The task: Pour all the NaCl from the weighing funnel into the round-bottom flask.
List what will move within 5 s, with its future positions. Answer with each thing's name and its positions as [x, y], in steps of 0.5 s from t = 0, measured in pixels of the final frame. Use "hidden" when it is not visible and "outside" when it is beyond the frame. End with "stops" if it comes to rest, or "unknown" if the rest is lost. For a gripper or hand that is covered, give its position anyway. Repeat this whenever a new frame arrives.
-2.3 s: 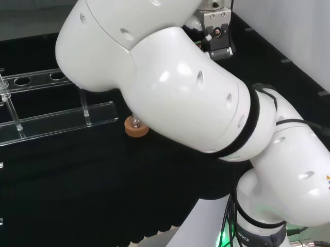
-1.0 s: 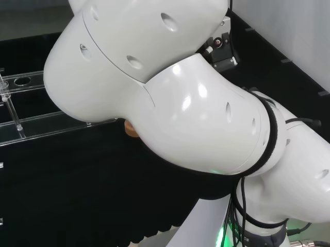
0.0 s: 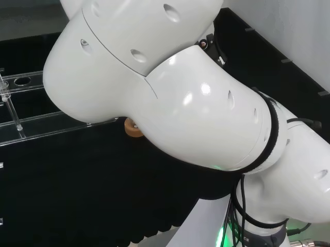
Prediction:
robot's hand: [174, 74] [171, 76] [169, 77] [168, 77] [167, 77] [167, 75] [167, 74] [165, 74] [164, 73] [165, 71] [165, 70]

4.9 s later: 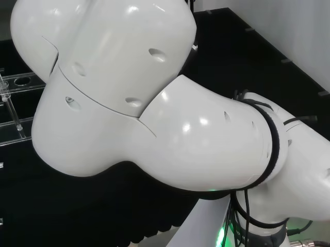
robot's hand: [165, 70] [164, 70] [162, 71] [160, 70] [161, 69] [162, 68] [160, 67] [158, 67] [156, 66] [155, 65] [159, 64]

